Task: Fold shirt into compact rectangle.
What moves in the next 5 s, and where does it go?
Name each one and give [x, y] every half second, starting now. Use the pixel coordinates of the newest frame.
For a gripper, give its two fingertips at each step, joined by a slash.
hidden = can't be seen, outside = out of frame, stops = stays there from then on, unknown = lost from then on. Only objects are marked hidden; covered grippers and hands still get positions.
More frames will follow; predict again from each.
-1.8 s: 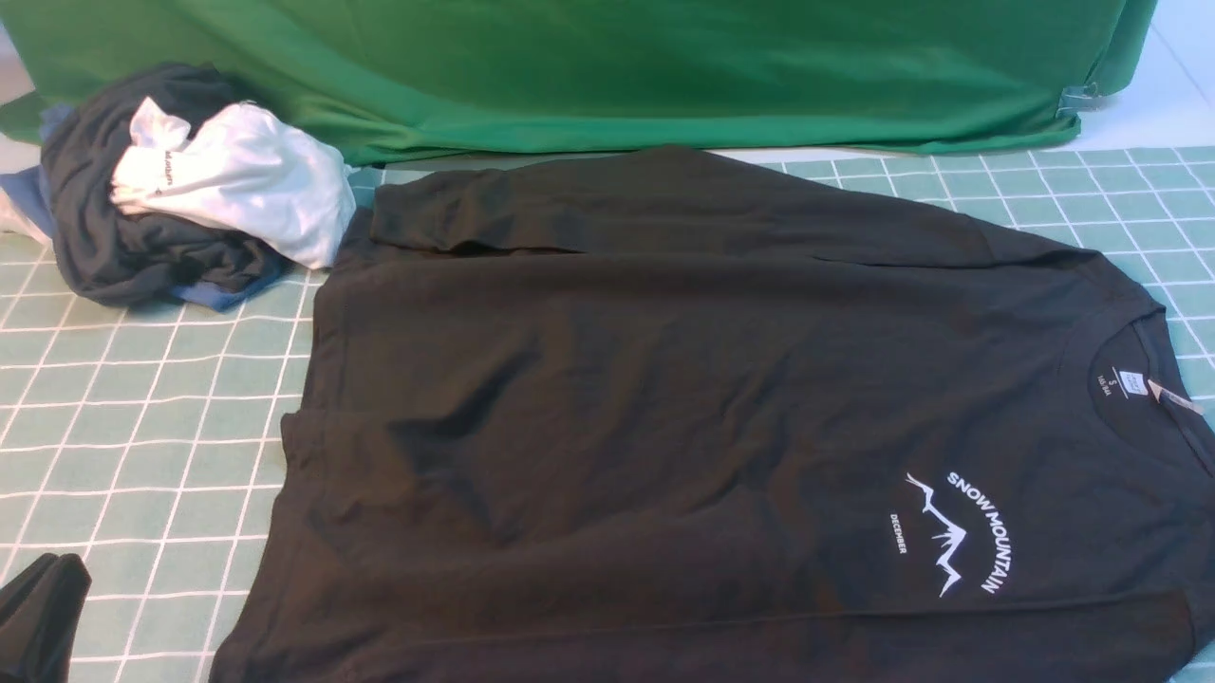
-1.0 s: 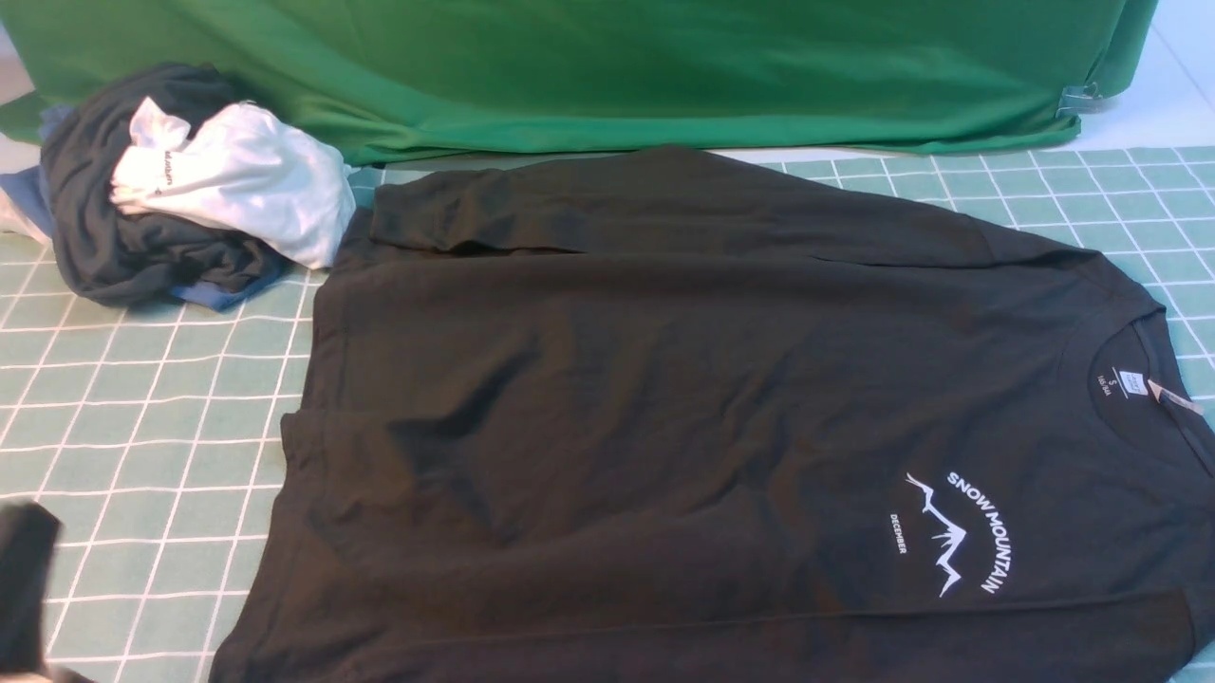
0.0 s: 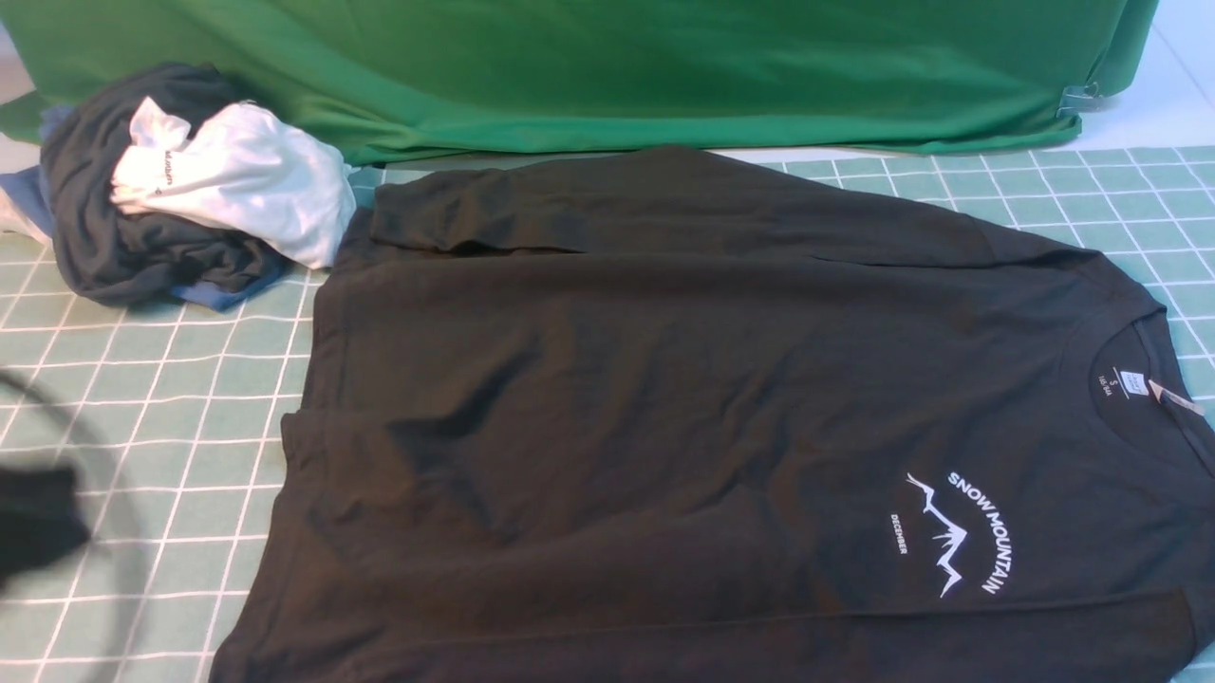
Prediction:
dark long-sleeve shirt: [721, 455] [721, 455] [721, 455] [721, 455] [719, 455] [716, 455] [716, 455] [714, 453] [708, 442] stops
robot's left gripper: [48, 470]/[52, 469] [233, 667]/[233, 668] [290, 663]/[309, 671] [276, 677]/outside outside outside outside outside [301, 410]/[305, 411] [322, 369]/[327, 371] [287, 329]/[349, 350]
robot's right gripper: outside outside [1135, 424]/[1136, 423] [1129, 407]/[1130, 406] [1128, 406]/[1131, 404] [1127, 408]/[1131, 405] [1126, 409]/[1132, 406] [1125, 410]/[1133, 405] [1125, 408]/[1133, 403] [1124, 414]/[1133, 408] [1106, 521]/[1116, 515]

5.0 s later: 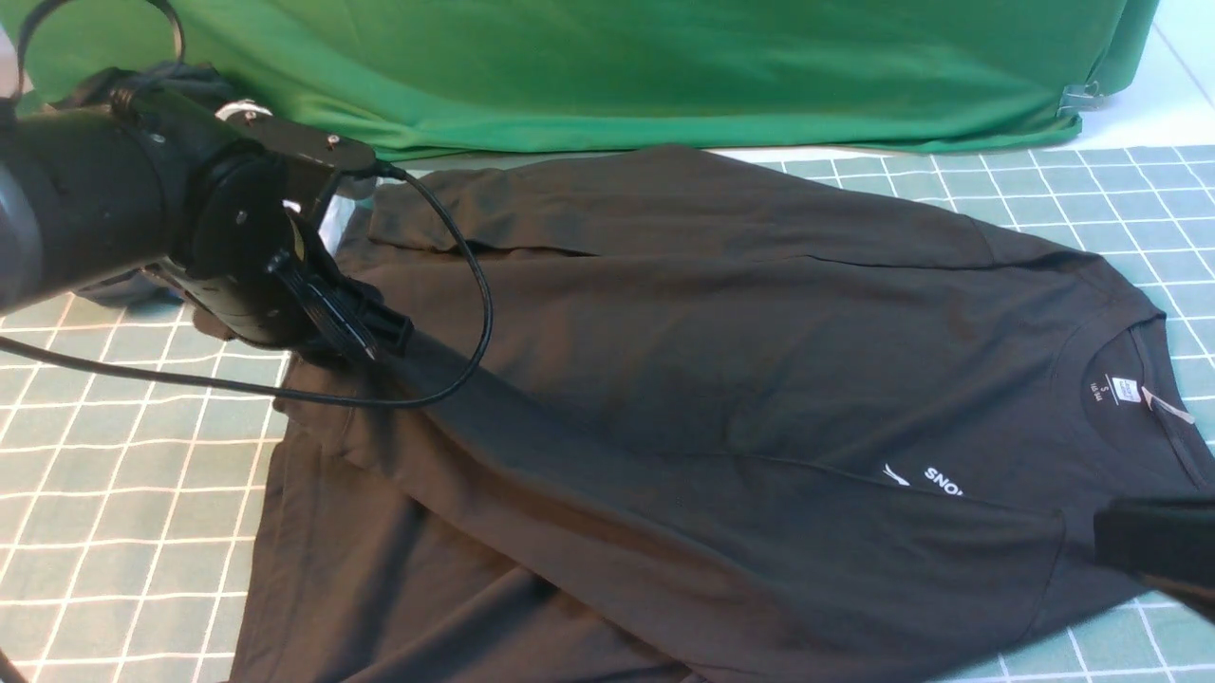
robot's left gripper: [287, 329]/[349, 350] [247, 261]/[332, 277] [261, 619]/[262, 619] [243, 669]/[245, 669] [251, 667]/[253, 667] [257, 649]/[259, 649] [301, 395]/[313, 394] [345, 385]/[423, 392] [393, 393]/[398, 394] [379, 229]/[383, 230] [343, 263]/[377, 274]
robot's right gripper: [1106, 521]/[1116, 515] [1133, 516]/[1166, 496] outside/[915, 664] outside/[826, 661] outside outside outside outside outside/[967, 676] [999, 639]/[1066, 583] [1067, 558]/[1146, 514]

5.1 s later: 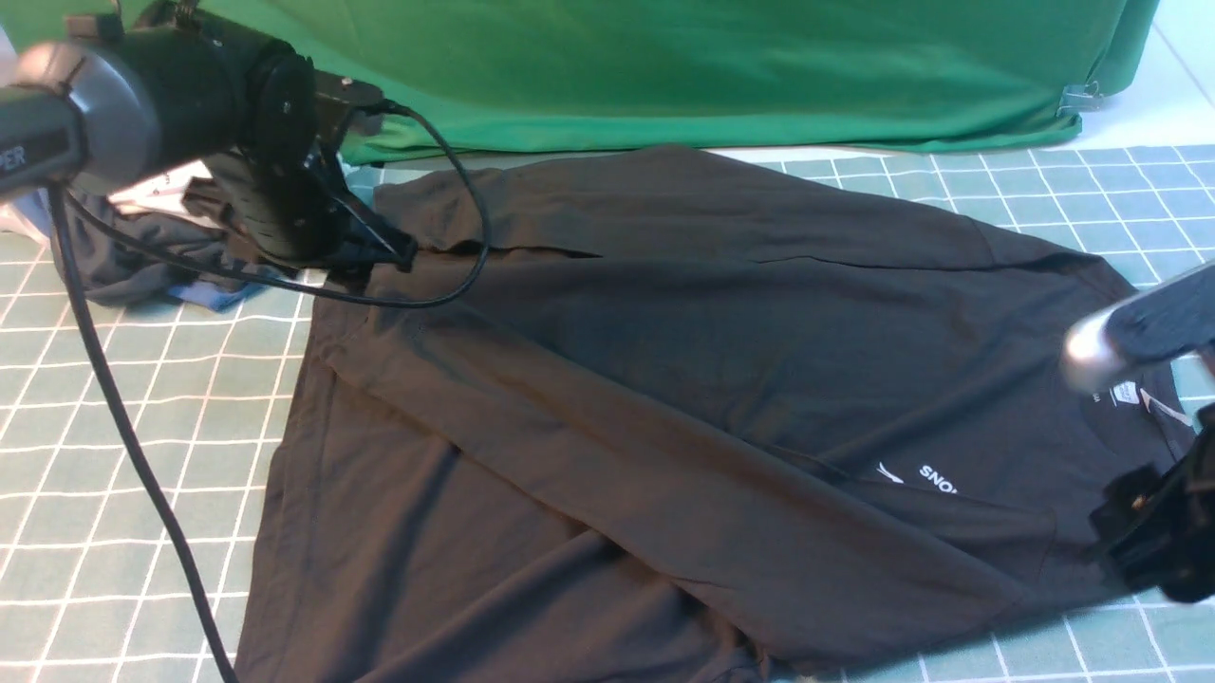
dark long-sleeve shirt: [699, 433] [699, 433] [699, 433] [699, 433] [702, 434] [702, 434] [702, 434] [706, 437] [722, 452] stops
robot's left gripper: [307, 267]/[360, 283] [329, 309]/[339, 311] [296, 538]/[296, 538] [301, 521]/[302, 521] [291, 548]/[293, 549] [286, 568]/[287, 568] [290, 554]/[292, 554] [289, 559]/[291, 559] [278, 563]/[279, 563] [265, 453]/[267, 453] [339, 237]/[342, 237]
robot's right gripper: [1102, 528]/[1184, 492] [1034, 552]/[1101, 524] [982, 548]/[1035, 520] [1048, 506]/[1050, 505] [1074, 515]/[1131, 493] [937, 643]/[987, 598] outside/[862, 610] [877, 661]/[881, 655] outside outside [1007, 590]/[1007, 590]

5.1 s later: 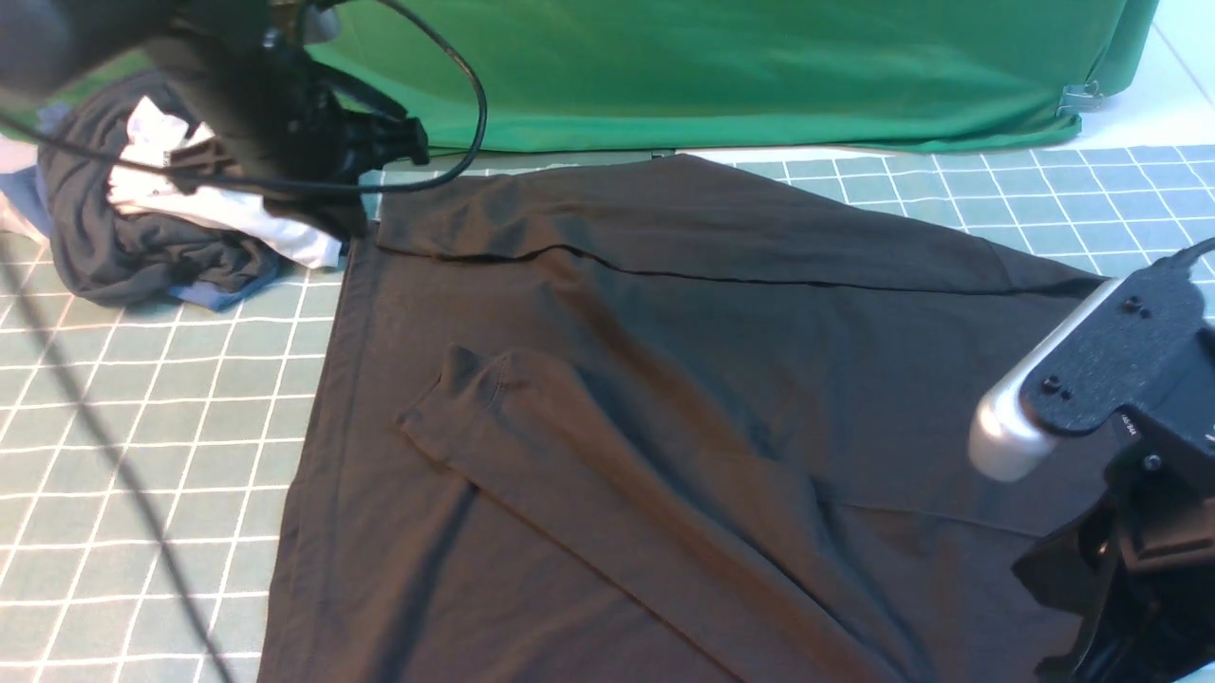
dark long-sleeve shirt: [725, 455] [725, 455] [725, 455] [725, 456] [725, 460] [725, 471] [725, 479] stops
robot's left gripper: [351, 230]/[357, 229] [358, 241]/[413, 232] [386, 248]/[437, 238] [409, 239]/[426, 236] [398, 199]/[402, 199] [384, 179]/[389, 178] [392, 435]/[398, 435] [388, 519]/[394, 519] [371, 499]/[377, 500] [380, 484]/[386, 484] [359, 461]/[366, 460]
robot's right gripper: [1025, 575]/[1025, 575] [1032, 570]/[1032, 570] [1033, 568]/[1035, 565] [1032, 569]/[1037, 564] [1074, 508]/[1082, 501] outside outside outside [1145, 409]/[1158, 404] [896, 443]/[926, 432] [780, 436]/[820, 396]

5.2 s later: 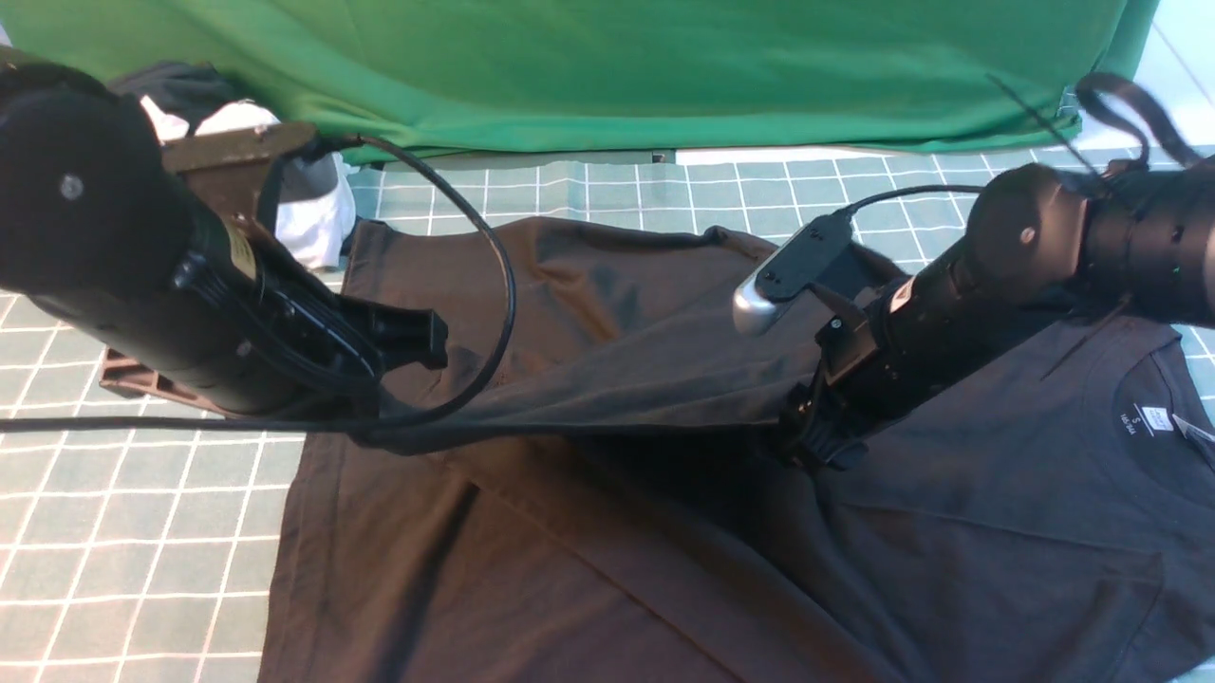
dark long-sleeve shirt: [725, 484] [725, 484] [724, 487] [722, 491] [721, 491] [721, 491] [721, 491] [721, 491] [702, 508] stops
robot's left gripper: [352, 414]/[358, 414] [350, 409]/[357, 409] [303, 445]/[310, 445] [312, 508]/[322, 509] [224, 561]/[340, 570] outside outside outside outside outside outside
robot's right gripper: [777, 443]/[816, 402] [755, 409]/[764, 396] [804, 453]/[804, 452] [806, 499]/[833, 452] [965, 343]/[989, 313] [1067, 321]/[1095, 294] [1072, 331]/[1100, 305] [1100, 399]/[1126, 370] outside outside outside

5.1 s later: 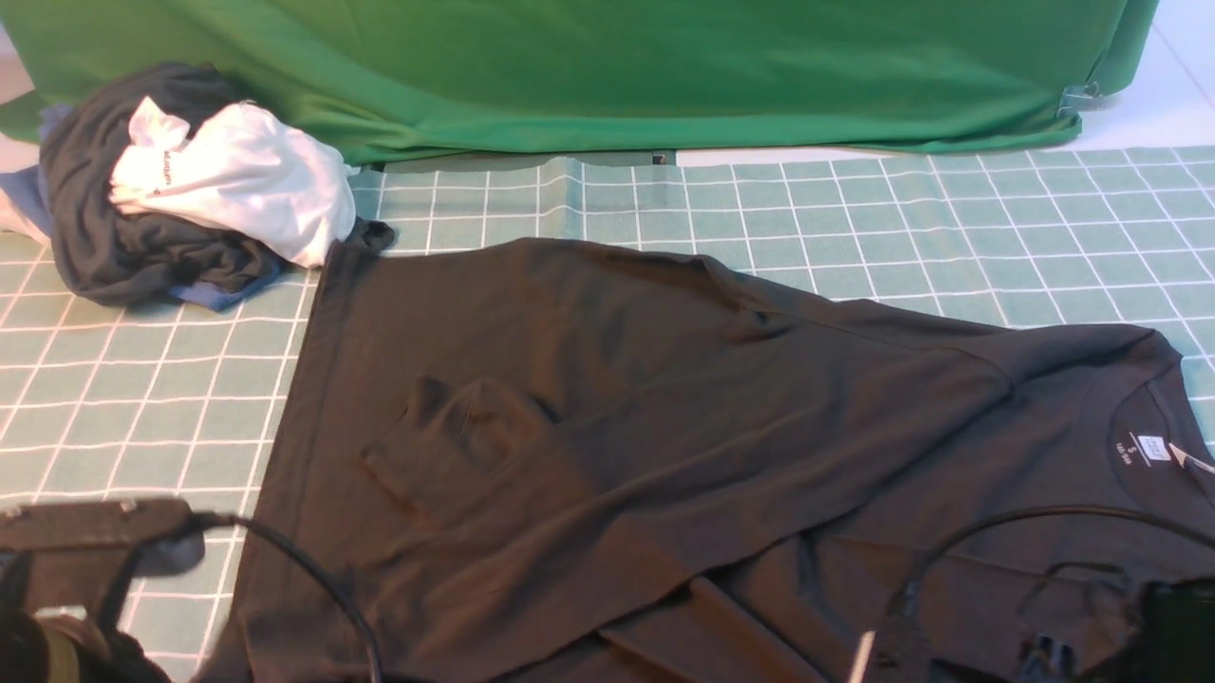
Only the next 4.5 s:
dark long-sleeve shirt: [702, 512] [705, 477] [706, 444] [687, 391] [683, 368] stops
robot's left gripper: outside [207, 584]/[215, 584] [284, 378]/[291, 377] [304, 249]/[309, 247] [316, 232]/[321, 231] [251, 190]/[305, 179] [362, 227]/[364, 227] [385, 467]/[386, 467] [375, 472]/[377, 472] [375, 472]/[377, 472]
robot's right gripper: outside [968, 671]/[971, 662] [928, 396]/[932, 389] [836, 267]/[840, 262] [787, 252]/[791, 246] [778, 213]/[822, 174] [1076, 129]/[1076, 129] [1122, 337]/[1169, 329] [1046, 355]/[1096, 345] [1067, 361]/[1070, 360]

